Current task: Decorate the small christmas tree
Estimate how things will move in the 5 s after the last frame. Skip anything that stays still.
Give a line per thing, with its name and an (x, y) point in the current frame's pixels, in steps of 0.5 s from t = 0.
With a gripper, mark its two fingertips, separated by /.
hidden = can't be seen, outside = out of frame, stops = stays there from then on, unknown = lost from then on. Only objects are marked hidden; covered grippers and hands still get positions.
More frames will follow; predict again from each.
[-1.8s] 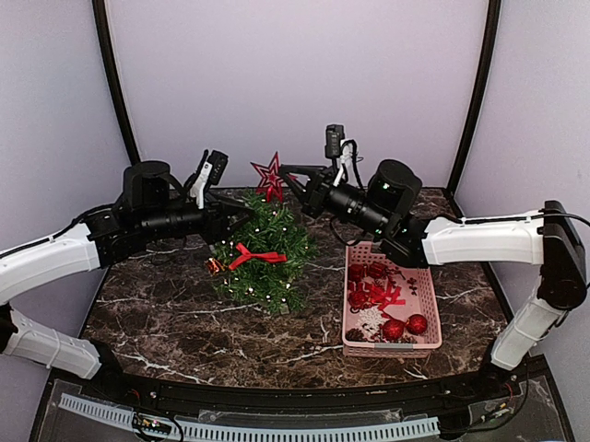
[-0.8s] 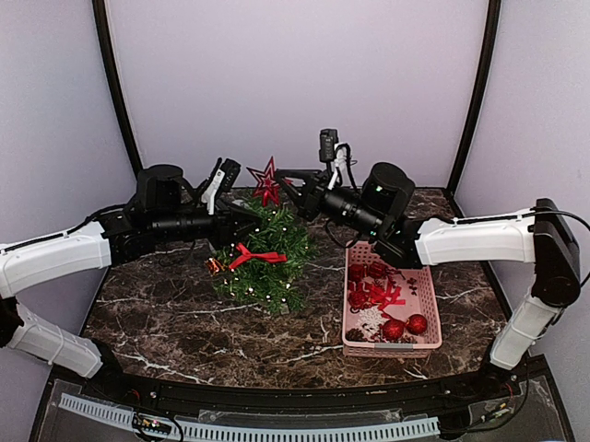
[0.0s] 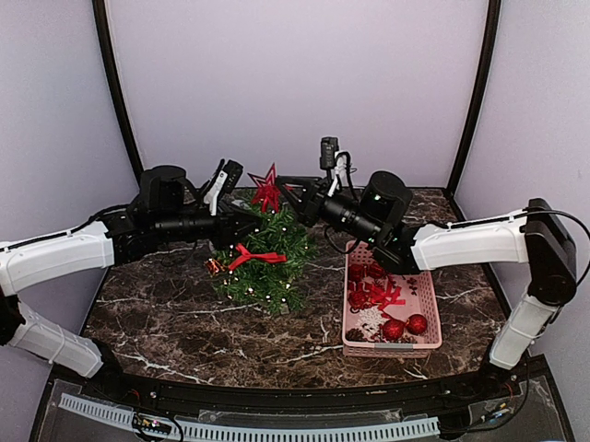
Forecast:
robot's left gripper: (258, 218)/(261, 221) (259, 219)/(260, 220) (260, 219)/(260, 219) (253, 214)/(260, 221) (242, 207)/(250, 215) (224, 195)/(240, 203) (223, 200)/(238, 202) (240, 206)/(250, 208) stops
robot's right gripper: (277, 182)/(278, 181) (275, 184)/(275, 184) (272, 186)/(272, 186) (272, 187)/(272, 187) (271, 189)/(271, 189) (271, 189)/(271, 188) (271, 188)/(271, 188) (268, 190)/(268, 190) (268, 191)/(269, 191) (268, 191)/(268, 191) (264, 203)/(280, 192)

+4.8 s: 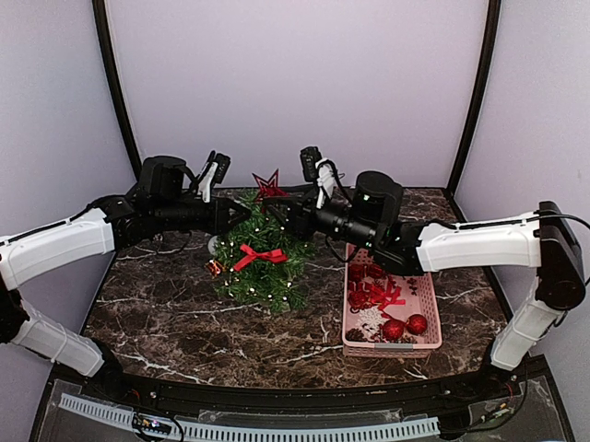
red glitter reindeer ornament: (373, 295) (373, 295) (373, 295) (373, 295) (373, 295) (373, 295) (370, 294) (378, 283) (395, 273) (395, 280) (393, 285)
robot's left gripper: (243, 212)/(249, 213) (231, 200)/(244, 203) (187, 189)/(210, 192) (152, 213)/(175, 211) (154, 235)/(176, 237) (161, 236)/(179, 240) stops
robot's right gripper: (264, 202)/(276, 193) (270, 208)/(292, 193) (325, 202)/(347, 192) (382, 249)/(399, 251) (380, 281)/(388, 282) (377, 281)/(385, 281) (370, 281)/(370, 281) (379, 262)/(379, 262) (400, 251)/(400, 251) (400, 275)/(400, 275) (398, 276)/(398, 276)

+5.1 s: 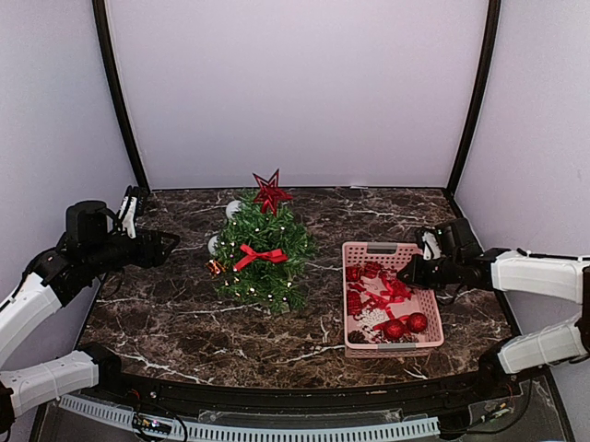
red glitter reindeer ornament: (393, 285) (392, 272) (368, 268) (332, 276) (316, 277) (300, 279) (292, 275) (294, 281) (292, 286) (282, 300) (274, 311)
robot's left gripper: (160, 235)/(178, 239) (165, 236)/(181, 240) (209, 249)/(221, 262) (261, 252)/(278, 280) (278, 254)/(298, 282) (288, 252)/(297, 267) (289, 260)/(292, 265) (286, 267)/(287, 268) (287, 275)/(288, 276) (277, 289)/(278, 290) (273, 299)/(274, 299)
robot's right gripper: (399, 275)/(399, 275) (401, 253)/(401, 253) (372, 243)/(372, 243) (324, 250)/(324, 250) (289, 253)/(289, 253) (284, 255)/(284, 255) (284, 254)/(284, 254) (290, 265)/(290, 263) (312, 257)/(316, 246) (314, 271)/(326, 263) (300, 281)/(312, 276)

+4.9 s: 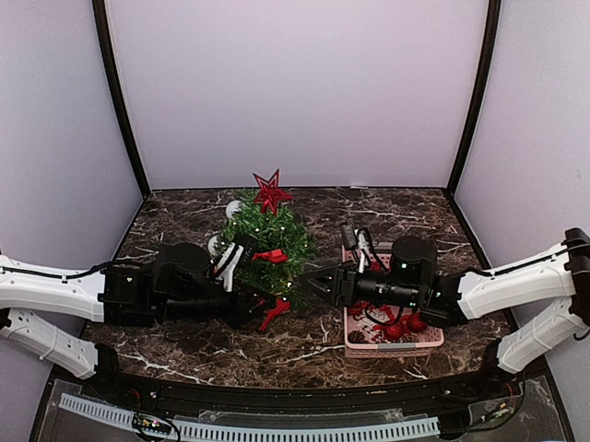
red glitter reindeer ornament: (275, 309) (272, 319) (271, 317) (273, 319) (270, 325) (275, 320) stops
robot's left gripper: (273, 298)/(274, 299) (271, 312)/(273, 312) (273, 306)/(274, 307) (279, 304)/(281, 305) (272, 315)/(274, 316) (278, 304)/(280, 305) (282, 309)/(283, 310) (281, 310)/(283, 311) (281, 309)/(282, 310) stops
robot's right gripper: (300, 279)/(313, 274) (301, 284)/(313, 278) (301, 284)/(313, 278) (304, 286)/(316, 280) (305, 285)/(316, 279) (303, 291)/(313, 282) (292, 300)/(298, 293) (286, 307)/(290, 301) (287, 302)/(287, 302) (288, 294)/(288, 294) (288, 293)/(288, 292)

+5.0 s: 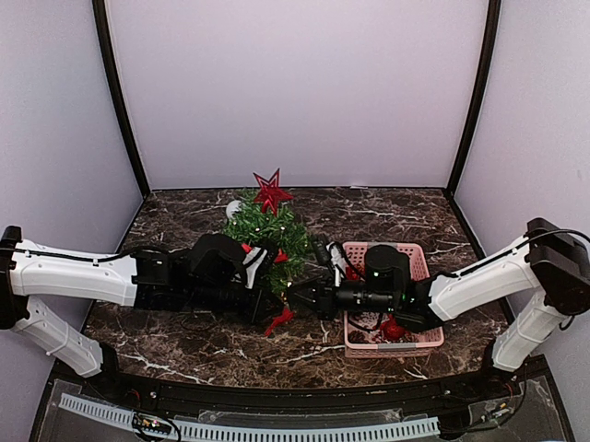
red glitter reindeer ornament: (279, 319) (277, 316) (276, 315) (275, 313) (273, 312) (272, 310) (271, 309) (272, 309) (269, 310) stops
robot's left gripper: (280, 305)/(281, 305) (278, 302)/(280, 302) (277, 301)/(279, 301) (275, 299)/(277, 300) (273, 298)/(275, 299) (272, 297)/(274, 297) (271, 294)/(272, 295) (268, 295)/(271, 296) (265, 297)/(272, 299) (264, 298)/(268, 299) (263, 298)/(265, 299)
robot's right gripper: (287, 292)/(287, 292) (288, 291)/(288, 291) (285, 287)/(286, 287) (284, 286)/(284, 286) (282, 286)/(282, 285) (278, 284)/(278, 284) (276, 285)/(277, 285) (277, 284)/(277, 284) (275, 286)/(275, 286) stops

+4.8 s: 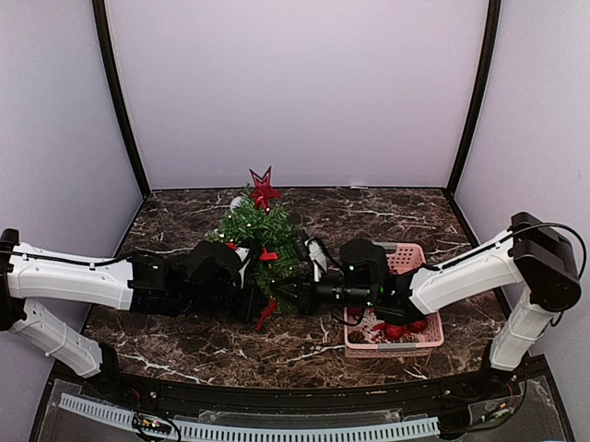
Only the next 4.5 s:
red glitter reindeer ornament: (266, 312) (263, 310) (262, 312) (261, 314) (259, 316) (257, 317) stops
robot's left gripper: (264, 300)/(266, 300) (261, 298)/(263, 298) (260, 300)/(261, 300) (259, 302)/(261, 302) (258, 305)/(260, 306) (255, 306)/(262, 307) (252, 305)/(264, 307) (243, 305)/(263, 310) (233, 299)/(256, 305) (205, 290)/(230, 296)
robot's right gripper: (272, 288)/(272, 287) (269, 292)/(269, 292) (267, 289)/(267, 288) (264, 289)/(269, 285) (263, 290)/(269, 285) (262, 291)/(269, 285) (261, 291)/(269, 285) (261, 290)/(269, 283) (264, 293)/(274, 284) (280, 295)/(295, 283)

